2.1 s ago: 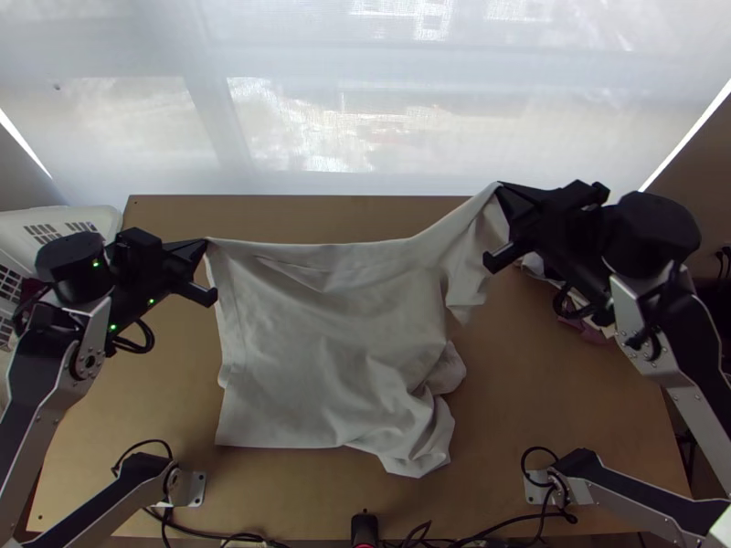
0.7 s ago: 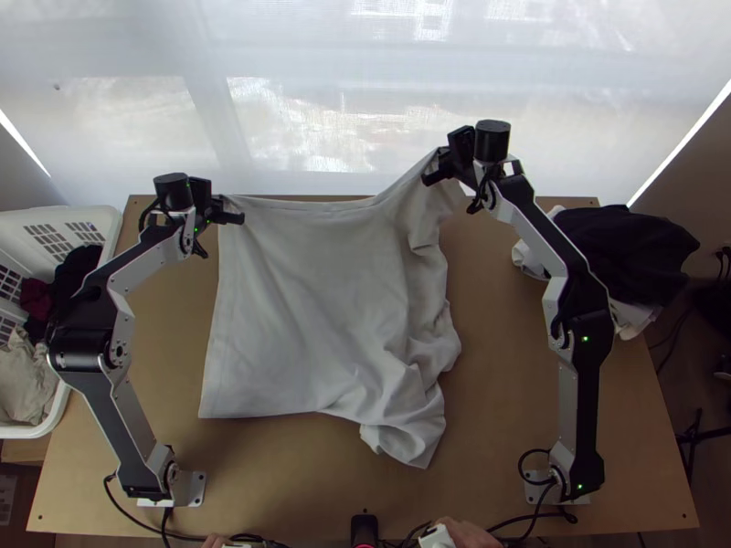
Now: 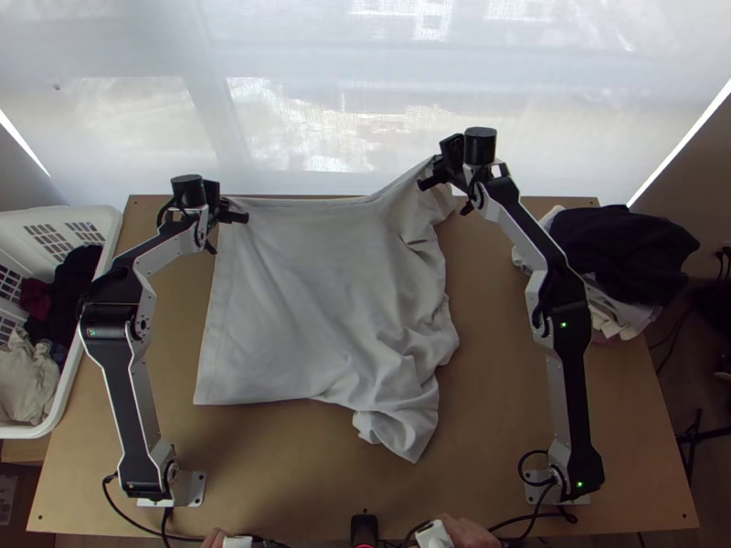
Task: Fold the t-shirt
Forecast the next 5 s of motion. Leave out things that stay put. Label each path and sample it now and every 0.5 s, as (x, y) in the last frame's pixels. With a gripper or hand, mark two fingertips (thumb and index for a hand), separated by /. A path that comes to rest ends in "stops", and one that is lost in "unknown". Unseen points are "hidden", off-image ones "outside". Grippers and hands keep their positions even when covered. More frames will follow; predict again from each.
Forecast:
white t-shirt: (333, 305) (333, 304) (333, 306) (333, 312) (333, 318) (334, 325) (335, 327) stops
hand on the right: (455, 540)/(440, 518) (450, 546)/(435, 543) outside outside outside outside outside outside outside outside outside
robot's left gripper: (223, 197)/(223, 197) (226, 198)/(226, 198) (217, 208)/(217, 208) (211, 220)/(211, 220) (210, 235)/(210, 235) (211, 255)/(211, 255) (211, 268)/(211, 268) (216, 280)/(216, 280) (220, 290)/(220, 290) (216, 290)/(216, 290) (217, 297)/(217, 297)
robot's right gripper: (434, 153)/(434, 153) (431, 146)/(431, 145) (438, 164)/(438, 164) (447, 184)/(447, 184) (450, 210)/(450, 209) (452, 238)/(452, 238) (456, 261)/(456, 261) (455, 278)/(456, 278) (450, 289)/(450, 289) (452, 290)/(452, 290) (455, 297)/(456, 297)

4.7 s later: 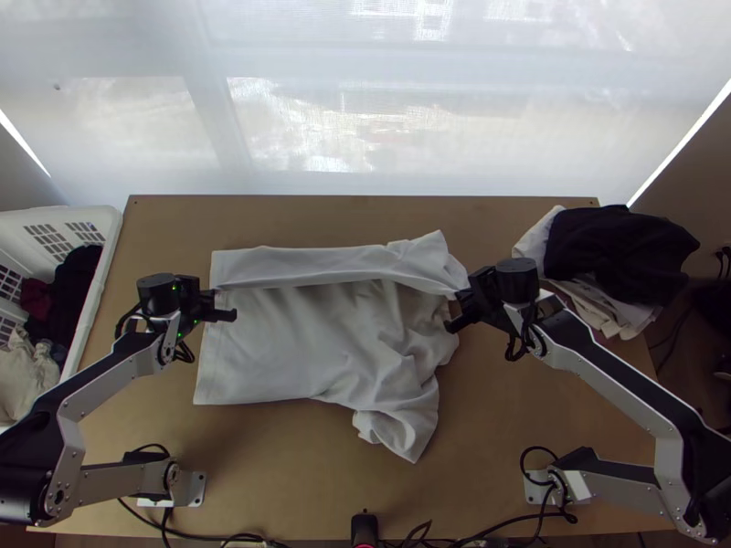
robot's left gripper: (215, 292)/(215, 292) (218, 301)/(218, 301) (220, 309)/(220, 309) (212, 308)/(216, 309) (224, 330)/(249, 335) (201, 368)/(229, 375) (186, 387)/(216, 394) (210, 393)/(210, 393) (213, 383)/(213, 383) (209, 377)/(209, 377) (207, 376)/(207, 376)
robot's right gripper: (454, 292)/(454, 292) (456, 301)/(456, 301) (455, 313)/(455, 313) (455, 315)/(457, 313) (442, 302)/(472, 284) (446, 285)/(480, 264) (446, 291)/(480, 269) (437, 303)/(470, 278) (417, 394)/(435, 355) (435, 460)/(437, 413) (417, 475)/(415, 428)

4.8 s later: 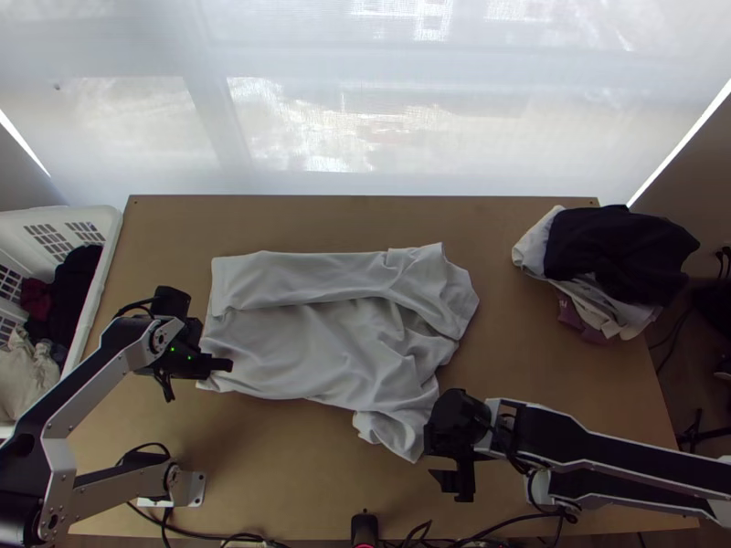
white t-shirt: (343, 333) (343, 333) (343, 331) (344, 324) (347, 310) (345, 299) (345, 292) (349, 287) stops
robot's left gripper: (208, 376)/(208, 376) (208, 376)/(208, 376) (208, 376)/(208, 376) (202, 368)/(202, 368) (194, 352)/(194, 352) (192, 321)/(192, 321) (198, 290)/(198, 290) (204, 271)/(204, 271) (209, 261)/(209, 261) (212, 271)/(213, 271) (191, 272)/(226, 271)
robot's right gripper: (428, 473)/(427, 426) (405, 470)/(403, 430) (400, 435)/(401, 434) (417, 378)/(417, 378) (438, 330)/(438, 330) (449, 290)/(449, 289) (448, 261)/(449, 261) (447, 237)/(447, 237) (443, 227)/(444, 226) (440, 242)/(441, 241) (434, 249)/(458, 223)

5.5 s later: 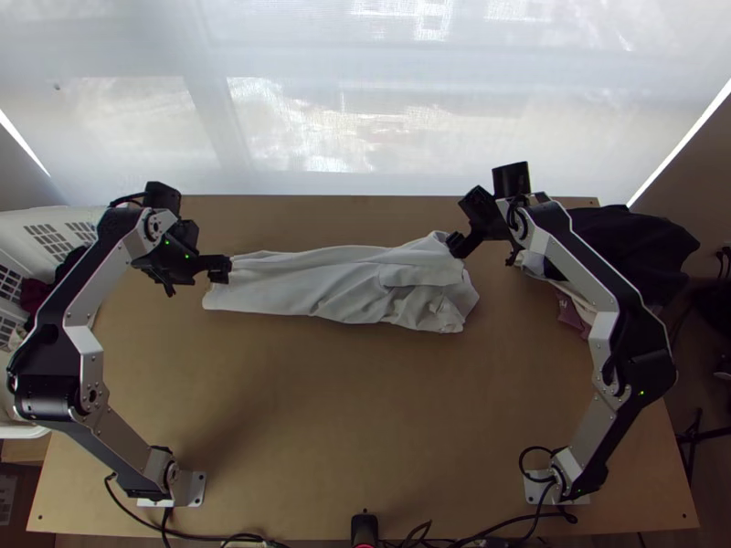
robot's left gripper: (194, 284)/(230, 283) (205, 293)/(239, 293) (204, 320)/(238, 321) (190, 308)/(226, 309) (187, 301)/(222, 300) (195, 305)/(230, 304) (213, 309)/(247, 310) (210, 313)/(244, 313) (195, 300)/(230, 298) (206, 300)/(240, 298) (194, 292)/(229, 289)
robot's right gripper: (444, 238)/(471, 212) (443, 245)/(470, 221) (449, 239)/(476, 216) (450, 241)/(475, 217) (447, 218)/(479, 203) (444, 205)/(476, 197) (449, 230)/(479, 220) (439, 233)/(470, 210) (407, 255)/(438, 227) (394, 276)/(423, 246) (394, 283)/(422, 253)

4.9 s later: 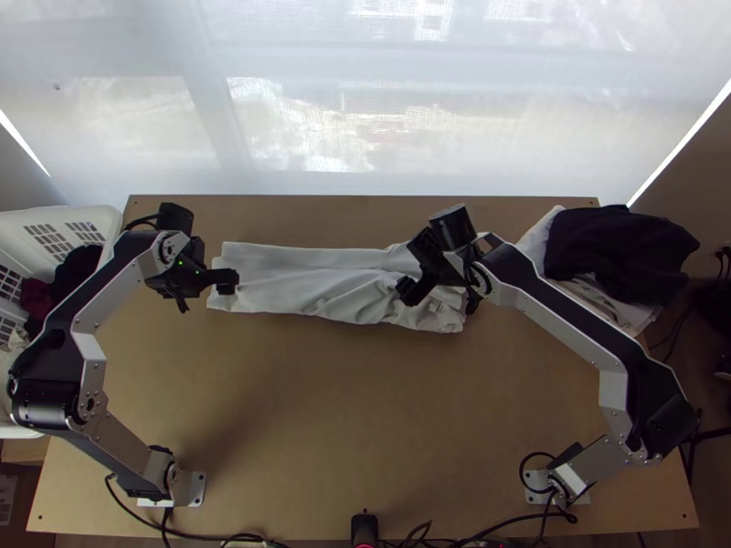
white t-shirt: (348, 283) (348, 283) (348, 283) (348, 284) (349, 285) (349, 281) (356, 277) (371, 278) (390, 283) (409, 287) (411, 289)
robot's left gripper: (200, 297)/(235, 295) (196, 284)/(230, 280) (205, 285)/(238, 281) (217, 286)/(250, 283) (243, 289)/(246, 289) (239, 253)/(242, 253) (264, 232)/(267, 232) (306, 230)/(309, 230) (373, 235)/(376, 235) (432, 263)/(435, 264) (445, 283)/(448, 284)
robot's right gripper: (393, 282)/(422, 252) (388, 289)/(415, 258) (386, 299)/(412, 267) (391, 300)/(416, 269) (398, 308)/(422, 278) (401, 323)/(425, 294) (402, 331)/(425, 302) (419, 296)/(447, 266) (471, 285)/(507, 259) (487, 290)/(525, 266) (491, 292)/(529, 270)

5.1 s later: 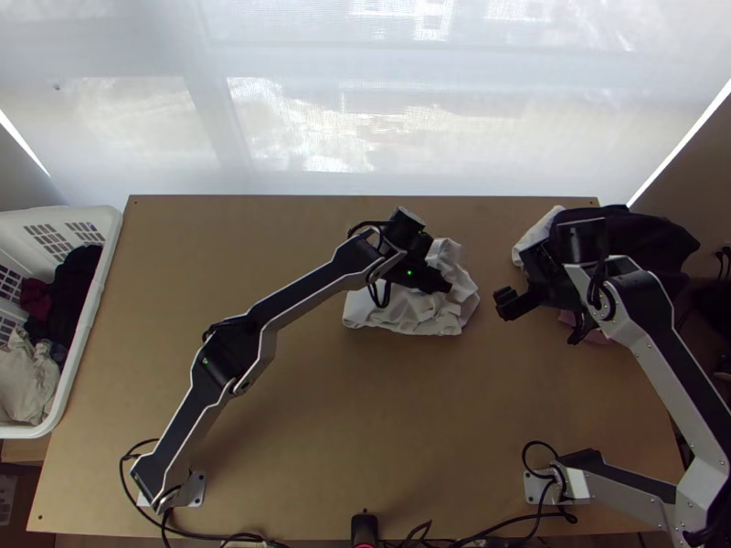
white t-shirt: (411, 289) (411, 289) (411, 289) (412, 289) (414, 289) (417, 290) (419, 290) (419, 290) (420, 290) (426, 283) (498, 249)
robot's left gripper: (444, 286)/(447, 287) (425, 275)/(452, 288) (360, 259)/(390, 267) (344, 275)/(374, 283) (349, 280)/(378, 290) (348, 282)/(377, 292) (346, 280)/(375, 290) (346, 280)/(375, 291) (345, 280)/(374, 291) (343, 280)/(372, 290) (315, 264)/(346, 272)
robot's right gripper: (491, 294)/(530, 271) (489, 301)/(526, 278) (450, 293)/(482, 266) (402, 296)/(428, 268) (440, 307)/(467, 281) (437, 304)/(465, 275) (412, 342)/(430, 303) (401, 346)/(415, 308) (399, 335)/(414, 299) (410, 302)/(412, 298) (437, 254)/(440, 251)

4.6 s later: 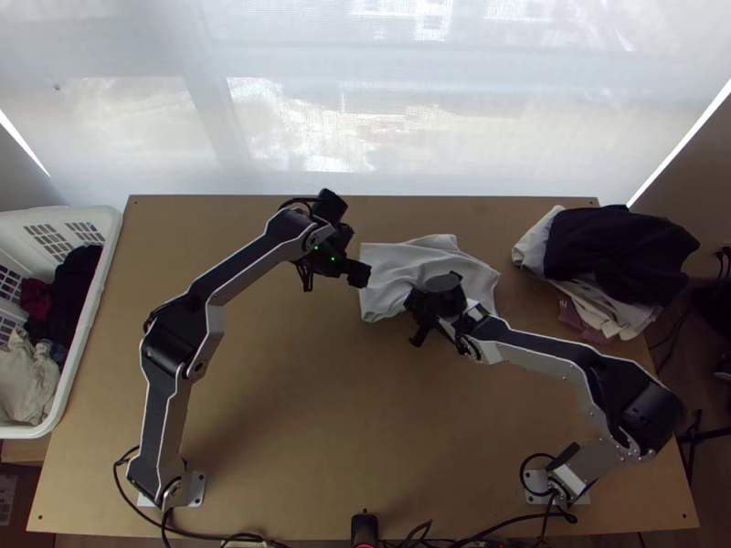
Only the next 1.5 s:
white t-shirt: (427, 282) (516, 241) (605, 199) (694, 158)
robot's left gripper: (340, 278)/(369, 288) (306, 262)/(337, 269) (257, 269)/(290, 271) (228, 288)/(262, 287)
robot's right gripper: (412, 296)/(414, 292) (449, 240)/(452, 236) (548, 174)/(554, 171) (715, 129)/(723, 128)

